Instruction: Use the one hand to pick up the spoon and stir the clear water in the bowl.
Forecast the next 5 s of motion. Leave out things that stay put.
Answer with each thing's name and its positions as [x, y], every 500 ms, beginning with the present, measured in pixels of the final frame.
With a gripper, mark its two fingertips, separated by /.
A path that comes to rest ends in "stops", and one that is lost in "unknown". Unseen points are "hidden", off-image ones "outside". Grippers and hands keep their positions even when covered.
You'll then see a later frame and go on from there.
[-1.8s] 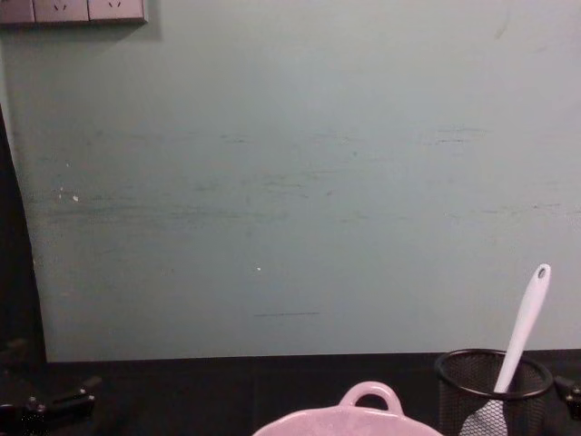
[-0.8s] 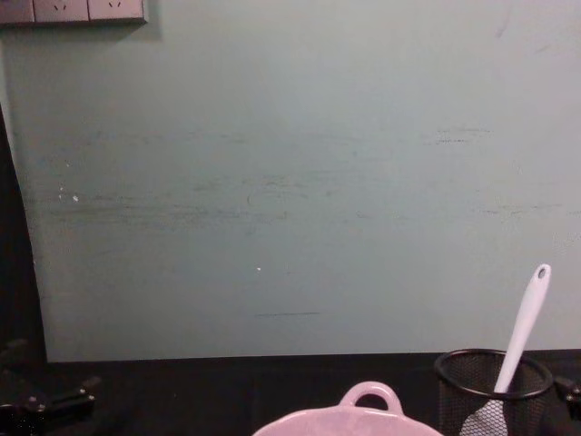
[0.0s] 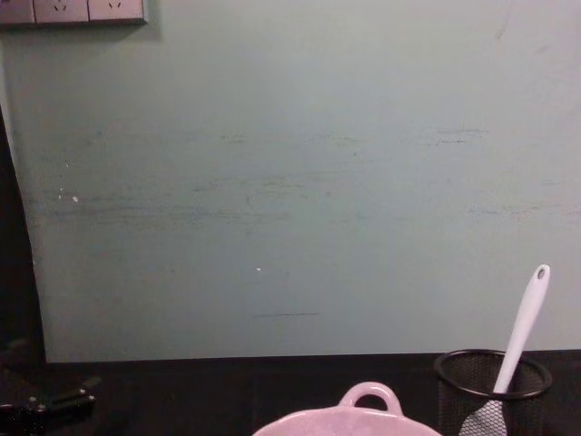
white spatula spoon: [507, 371] [507, 371] [507, 371] [507, 371] [507, 371] [506, 362] [505, 316] [503, 271] [489, 243] [458, 241] [427, 240]
robot's right gripper: outside [561, 303]/outside [526, 270]/[558, 315] [508, 262]/[536, 302] [520, 271]/[536, 292] [528, 270]/[532, 275] [499, 221]/[504, 224] [481, 149]/[487, 150] [487, 116]/[493, 116] [487, 118]/[493, 118] [413, 111]/[419, 111]

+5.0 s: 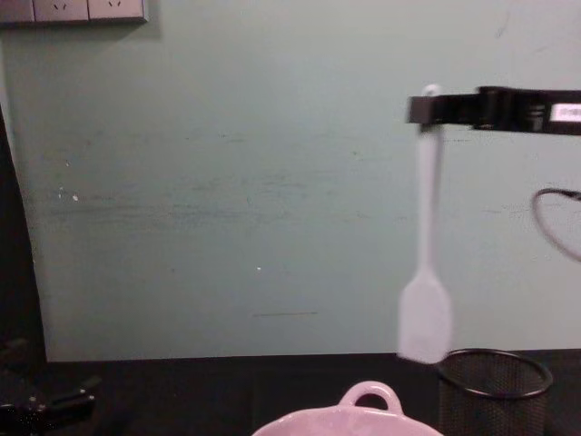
white spatula spoon: [427, 240] [367, 319] [318, 379] [329, 363] [367, 363] [315, 386] [303, 384] [359, 363] [392, 357] [381, 354] [371, 351]
robot's right gripper: [413, 111]/[419, 111] [323, 204]/[330, 202] [291, 261]/[298, 258] [314, 243]/[321, 242] [358, 253]/[365, 251] [279, 279]/[286, 276] [272, 258]/[280, 256] [359, 234]/[366, 233] [354, 258]/[361, 255] [263, 266]/[271, 262] [288, 257]/[296, 255]

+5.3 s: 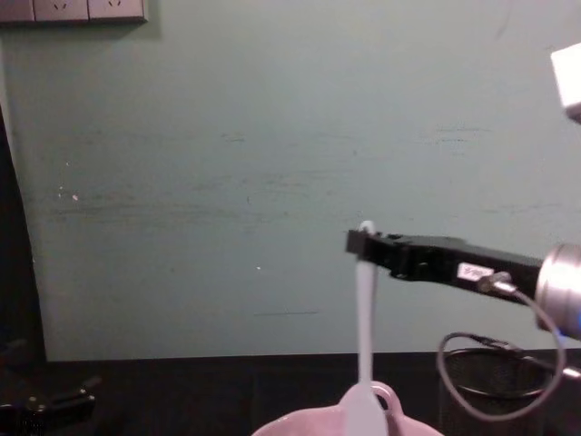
white spatula spoon: [365, 349] [368, 376] [308, 390] [314, 377] [364, 364] [359, 374] [301, 391] [307, 376] [363, 364] [348, 372] [286, 394]
robot's right gripper: [350, 240]/[357, 239] [362, 249]/[369, 247] [272, 265]/[280, 262] [267, 259]/[275, 257] [367, 242]/[374, 240] [340, 257]/[348, 254] [255, 268]/[264, 265] [287, 259]/[295, 257] [370, 244]/[377, 242] [313, 266]/[320, 263] [230, 280]/[238, 276]

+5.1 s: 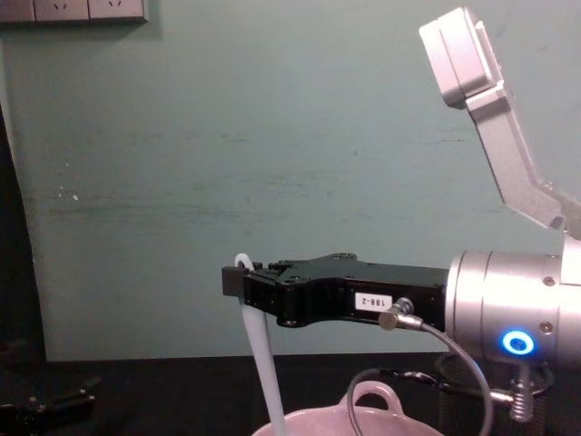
white spatula spoon: [273, 398] [336, 376] [385, 361] [325, 401] [294, 393] [314, 373] [367, 366] [343, 387] [283, 397] [279, 385] [320, 382]
robot's right gripper: [230, 278]/[238, 274] [306, 258]/[313, 256] [358, 246]/[365, 244] [284, 282]/[292, 279] [232, 267]/[240, 264] [278, 261]/[286, 260] [349, 245]/[357, 244] [318, 265]/[326, 262] [228, 274]/[236, 270] [230, 260]/[239, 258] [314, 253]/[321, 252]

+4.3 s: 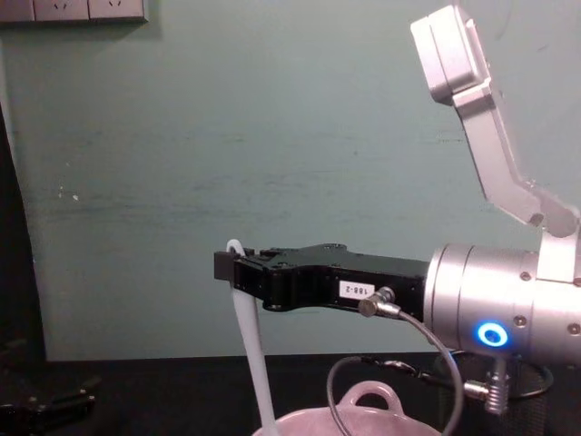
white spatula spoon: [262, 386] [303, 383] [344, 380] [318, 390] [364, 311] [440, 252] [495, 269] [510, 326] [504, 356] [511, 367] [521, 373]
robot's right gripper: [222, 262]/[231, 259] [266, 256]/[273, 255] [347, 250]/[354, 248] [274, 272]/[282, 269] [321, 191]/[329, 189] [428, 117]/[436, 117] [494, 138]/[501, 139] [515, 208]/[522, 210] [506, 248]/[512, 251] [519, 265]/[535, 274] [522, 317]/[562, 331]

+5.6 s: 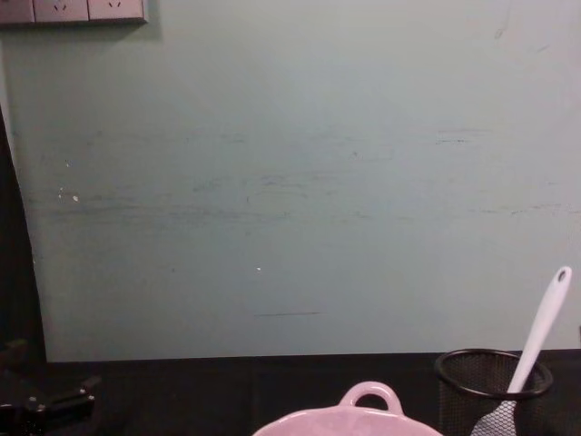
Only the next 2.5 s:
robot's right gripper: outside outside [574, 381]/outside stops

